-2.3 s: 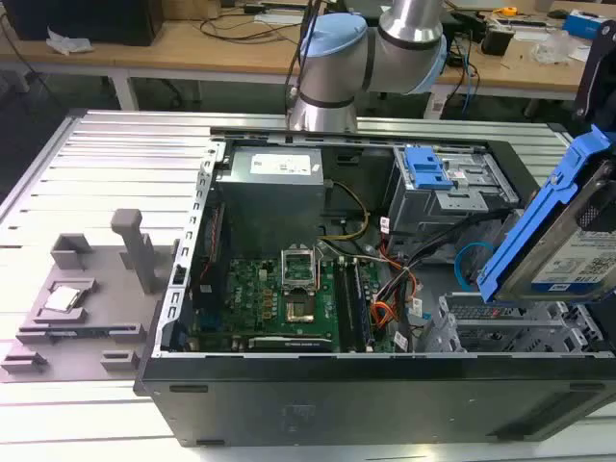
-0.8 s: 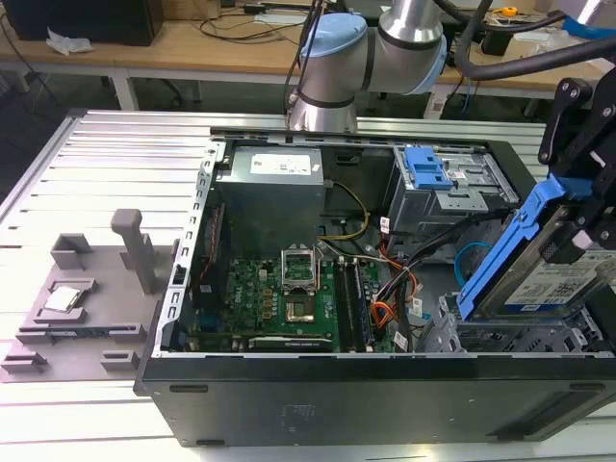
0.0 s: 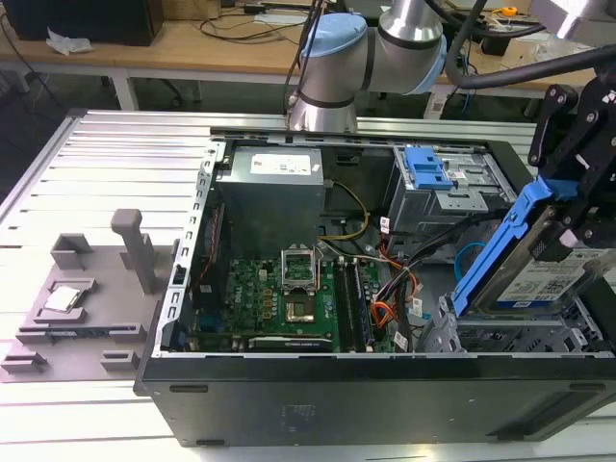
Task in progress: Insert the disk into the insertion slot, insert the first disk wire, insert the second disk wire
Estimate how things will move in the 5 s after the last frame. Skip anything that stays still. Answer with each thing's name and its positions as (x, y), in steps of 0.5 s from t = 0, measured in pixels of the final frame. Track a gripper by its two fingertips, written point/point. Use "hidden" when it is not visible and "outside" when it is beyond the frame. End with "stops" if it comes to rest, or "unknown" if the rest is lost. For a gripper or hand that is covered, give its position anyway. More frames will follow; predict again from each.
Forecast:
hard disk in blue caddy: (535, 253) (530, 260) (526, 267) (521, 274) (517, 280) (513, 286) (509, 291) (505, 297) (500, 306) (493, 321) (493, 321)
gripper: (525, 227)/(540, 253) (518, 237)/(532, 263) (509, 249)/(522, 275) (504, 257)/(516, 282) (499, 264)/(511, 289) (495, 270)/(507, 294) (495, 270)/(506, 295) (494, 266)/(508, 298) (502, 254)/(518, 286) (505, 254)/(516, 276) (509, 265)/(509, 266)

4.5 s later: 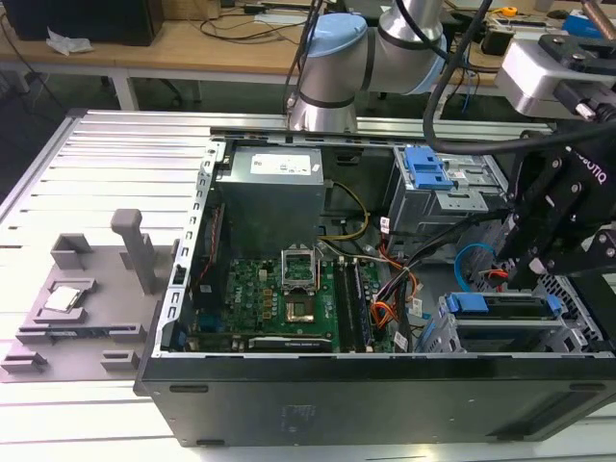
gripper: (505, 254)/(516, 276) (509, 265)/(509, 266) (505, 271)/(505, 271) (510, 275)/(510, 276) (524, 276)/(524, 277) (524, 277)/(524, 277) (524, 277)/(524, 277) (519, 268)/(529, 287) (516, 263)/(525, 281) (511, 263)/(520, 280) (513, 270)/(517, 280)

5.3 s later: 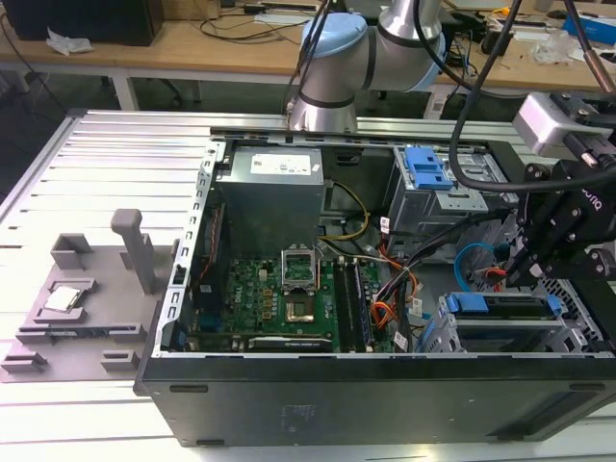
gripper: (514, 272)/(517, 278) (520, 275)/(523, 281) (523, 283)/(526, 289) (523, 285)/(525, 291) (521, 287)/(524, 293) (520, 287)/(523, 293) (521, 287)/(524, 293) (521, 287)/(523, 293) (520, 291)/(523, 297) stops

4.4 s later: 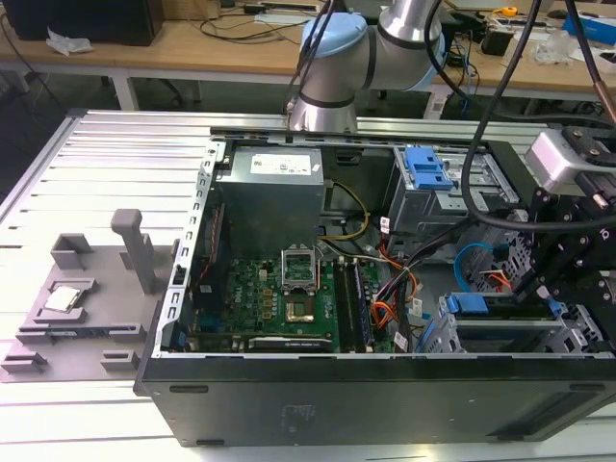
gripper: (520, 292)/(523, 298) (518, 289)/(524, 302) (526, 279)/(532, 291) (538, 271)/(538, 272) (542, 266)/(542, 266) (542, 265)/(543, 266) (537, 256)/(547, 274) (520, 239)/(529, 256) (498, 238)/(506, 254) (485, 241)/(493, 257) (487, 247)/(490, 252)

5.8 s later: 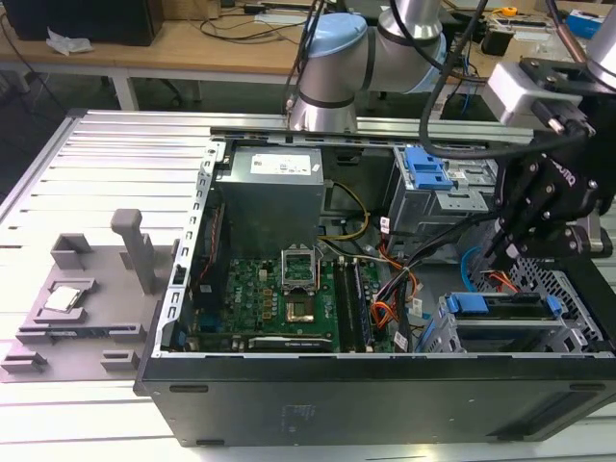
gripper: (492, 260)/(495, 265) (493, 272)/(495, 277) (496, 281)/(499, 286) (501, 286)/(503, 291) (501, 288)/(504, 293) (500, 288)/(503, 293) (501, 284)/(503, 289) (500, 285)/(503, 290) (500, 287)/(503, 292) (501, 290)/(503, 296) (500, 292)/(502, 297)

